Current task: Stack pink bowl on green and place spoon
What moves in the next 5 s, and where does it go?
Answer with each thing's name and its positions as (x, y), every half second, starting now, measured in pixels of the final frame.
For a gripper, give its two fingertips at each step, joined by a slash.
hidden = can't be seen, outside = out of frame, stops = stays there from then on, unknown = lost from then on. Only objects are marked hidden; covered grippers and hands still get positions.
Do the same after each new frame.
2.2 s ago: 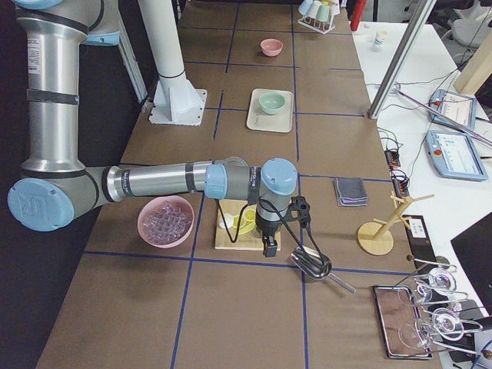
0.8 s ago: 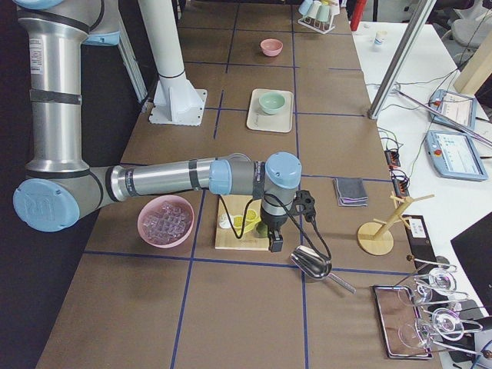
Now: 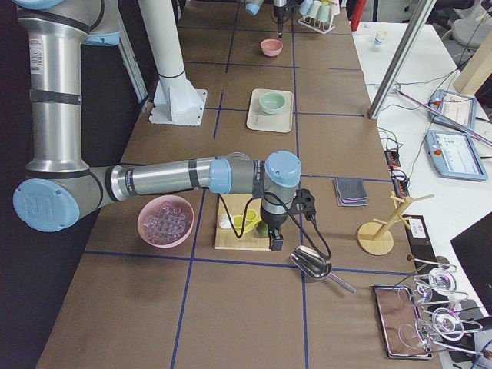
small pink bowl: (271, 47) (273, 47) (274, 47) (275, 51) (276, 67) (276, 83) (275, 91) (273, 95) (272, 99) stops
robot's left gripper: (280, 34)/(279, 41) (275, 41)/(274, 46) (272, 44)/(272, 44) (281, 46)/(281, 46) (281, 69)/(281, 69) (273, 84)/(273, 84) (271, 89)/(271, 90) (271, 92)/(271, 92) (270, 92)/(271, 93) (272, 89)/(272, 91) (278, 60)/(279, 68)
robot's right gripper: (267, 221)/(273, 247) (267, 222)/(272, 247) (267, 222)/(272, 248) (267, 221)/(272, 247) (267, 221)/(273, 247) (267, 222)/(272, 248) (267, 222)/(272, 248) (267, 222)/(272, 248) (267, 222)/(272, 248) (267, 221)/(273, 247) (271, 205)/(276, 230)

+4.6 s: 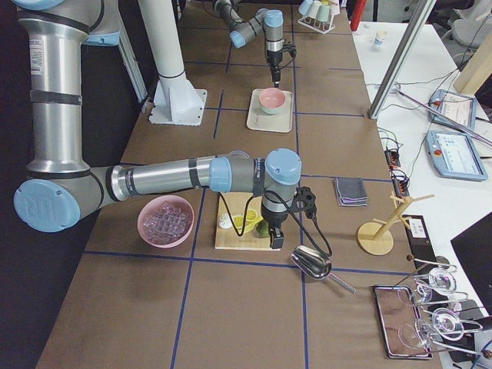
robot's left gripper: (274, 84)/(275, 89) (280, 50)/(280, 58) (286, 14)/(282, 21) outside outside stops
robot's right gripper: (268, 219)/(274, 245) (272, 197)/(277, 222) (279, 168)/(281, 189) (281, 154)/(280, 173) (264, 164)/(263, 182) (254, 172)/(251, 187) (251, 182)/(250, 194) (251, 185)/(251, 195) stops

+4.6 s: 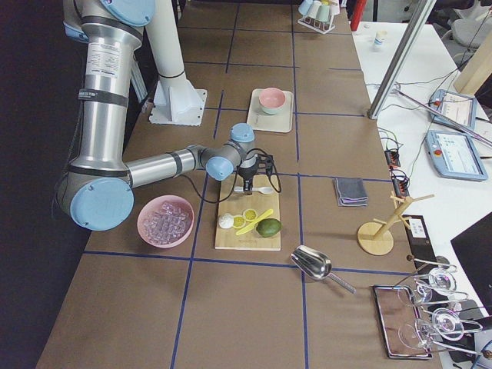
white spoon: (254, 190) (254, 190) (254, 190) (254, 186) (257, 167) (260, 140) (264, 116) (265, 111) (266, 107) (267, 102) (267, 102)
robot's right gripper: (251, 188)/(250, 194) (250, 188)/(250, 193) (250, 189)/(249, 192) (249, 186)/(249, 190) (253, 167)/(253, 171) (261, 136)/(262, 139) (258, 112)/(260, 115) (262, 101)/(264, 103) (262, 98)/(264, 99) (258, 95)/(264, 102) (276, 95)/(283, 106)

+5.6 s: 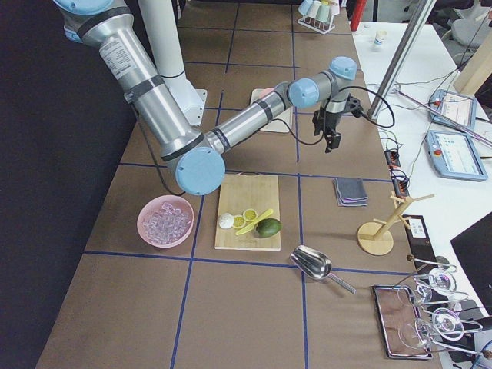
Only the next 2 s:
robot's right gripper: (317, 141)/(328, 157) (305, 204)/(316, 226) (274, 245)/(280, 271) (268, 248)/(272, 275) (269, 243)/(272, 270)

